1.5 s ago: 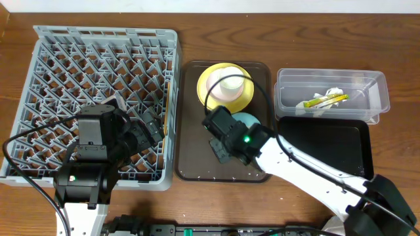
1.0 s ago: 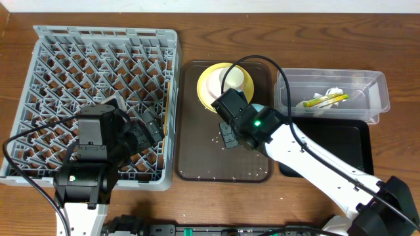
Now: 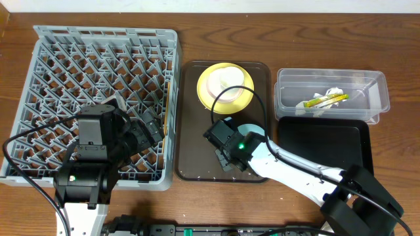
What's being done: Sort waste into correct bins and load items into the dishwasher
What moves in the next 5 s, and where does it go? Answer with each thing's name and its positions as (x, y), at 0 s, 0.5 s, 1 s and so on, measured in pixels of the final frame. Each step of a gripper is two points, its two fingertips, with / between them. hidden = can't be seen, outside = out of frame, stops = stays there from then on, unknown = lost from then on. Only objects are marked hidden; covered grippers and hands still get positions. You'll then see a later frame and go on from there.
light blue bowl: (249, 142) (249, 142) (249, 142) (255, 139) (270, 131) (286, 126) (304, 133) (323, 140) (325, 133) (324, 131) (325, 128)
rice and food scraps: hidden hidden hidden hidden hidden (288, 131) (309, 140) (329, 149) (329, 158) (327, 156) (326, 154)
robot's right gripper: (226, 157)/(239, 151) (222, 153)/(237, 145) (224, 153)/(236, 147) (233, 154)/(233, 154) (228, 143)/(228, 143) (271, 116)/(271, 116) (297, 127)/(297, 127) (320, 129)/(320, 129) (330, 127)/(330, 127) (327, 125)/(327, 125) (329, 123)/(329, 123)

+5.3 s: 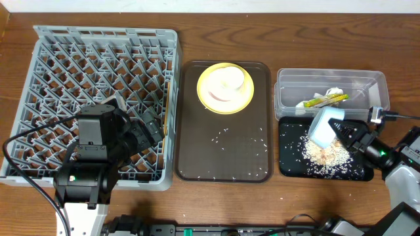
light blue bowl: (326, 127) (325, 129) (324, 116) (282, 103) (240, 124) (233, 136) (235, 135) (234, 136) (226, 136) stops
robot's right gripper: (331, 120)/(331, 120) (329, 122)/(329, 122) (331, 116)/(331, 116) (287, 92)/(287, 92) (219, 133)/(219, 133) (217, 141)/(217, 141) (218, 140)/(218, 140) (216, 143)/(220, 142) (221, 137)/(237, 134) (310, 112)/(339, 126) (341, 132)/(371, 157)

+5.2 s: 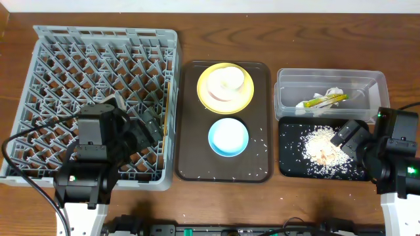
light blue bowl: (228, 137) (228, 137) (228, 137) (228, 137) (228, 137) (228, 137) (226, 138) (221, 140) (220, 143) stops
robot's left gripper: (129, 131)/(159, 118) (137, 128)/(163, 118) (217, 141)/(225, 142) (250, 145)/(268, 154) (245, 143)/(257, 150) (241, 150)/(248, 154) (238, 151)/(244, 154) (238, 151)/(239, 151) (221, 110)/(222, 110) (202, 122)/(219, 124) (232, 145)/(245, 150)

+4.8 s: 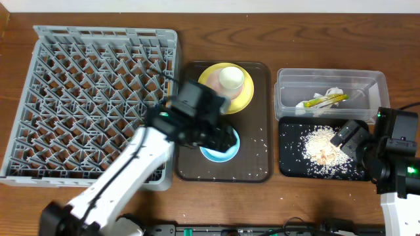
light blue bowl: (220, 143) (226, 146) (233, 149) (239, 152) (239, 152) hidden (229, 146) (219, 137) (212, 144) hidden hidden
robot's left gripper: (219, 138)/(237, 143) (230, 151)/(239, 155) (235, 150)/(236, 151) (226, 119)/(227, 119) (224, 143)/(244, 149) (249, 159)/(261, 168) (235, 157)/(243, 162) (227, 149)/(234, 153) (229, 151)/(230, 151) (231, 140)/(232, 141) (238, 133)/(239, 133)

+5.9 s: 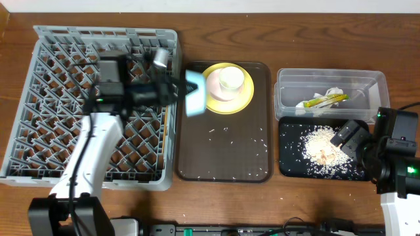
light blue bowl: (195, 93) (170, 75) (157, 67) (158, 70) (156, 70) (153, 71) (150, 73) (149, 73) hidden (149, 73) (149, 73)
robot's left gripper: (196, 87)/(197, 87) (155, 66)/(155, 66) (153, 56)/(152, 55) (154, 58)/(153, 57) (148, 58)/(148, 57) (143, 60)/(142, 56) (123, 62)/(122, 56) (135, 53)/(135, 48) (183, 88)/(195, 86) (216, 94)/(226, 97) (227, 69)/(238, 72)

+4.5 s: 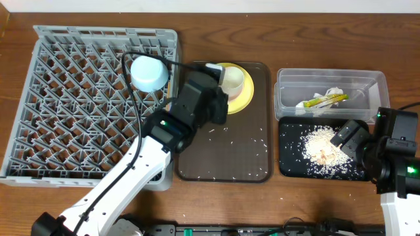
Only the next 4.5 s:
white cup: (231, 80) (231, 80) hidden hidden hidden hidden hidden hidden (196, 87) (195, 128)
robot's left gripper: (216, 94)/(226, 97) (227, 69)/(238, 72) (247, 85)/(258, 88) (242, 82)/(249, 85) (236, 82)/(243, 85) (235, 85)/(241, 87) (232, 83)/(233, 83) (224, 58)/(226, 59) (169, 63)/(169, 63) (151, 85)/(162, 79)

